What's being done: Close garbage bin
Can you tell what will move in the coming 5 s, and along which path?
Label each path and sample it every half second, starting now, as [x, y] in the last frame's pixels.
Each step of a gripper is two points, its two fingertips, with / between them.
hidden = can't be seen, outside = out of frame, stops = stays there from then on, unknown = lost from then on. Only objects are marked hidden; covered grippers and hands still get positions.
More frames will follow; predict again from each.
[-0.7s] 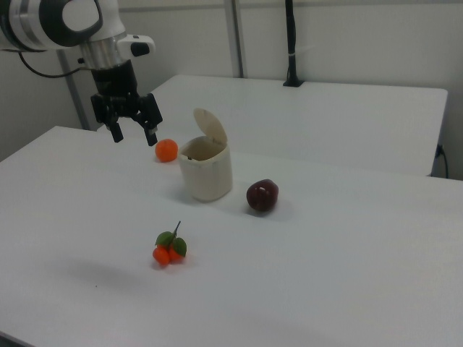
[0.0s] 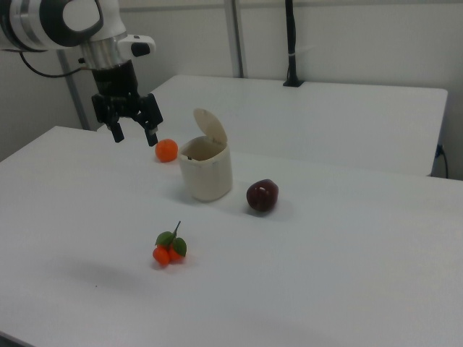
cream garbage bin lid: [211, 127] [211, 127] [211, 127] [211, 127] [211, 127] [211, 127] [211, 127] [211, 127] [207, 136] [205, 145] [204, 147]
gripper: [154, 144]/[123, 141] [152, 146]/[127, 144] [140, 148]/[139, 148] [159, 134]/[159, 134] [189, 108]/[188, 108] [205, 99]/[204, 99] [214, 99]/[214, 99] [215, 104]/[215, 104] [209, 124]/[208, 124] [195, 145]/[195, 145] [196, 153]/[196, 153]

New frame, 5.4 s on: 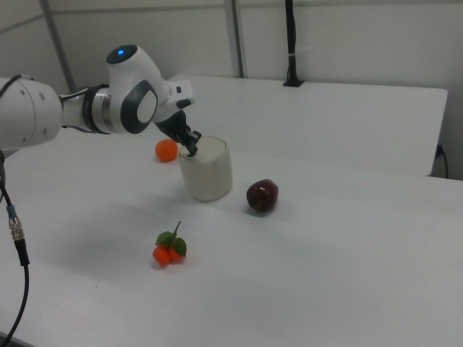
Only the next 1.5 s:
gripper: [195, 151]/[195, 151] [171, 146]/[171, 146] [142, 143]/[141, 143] [144, 146]/[136, 145]

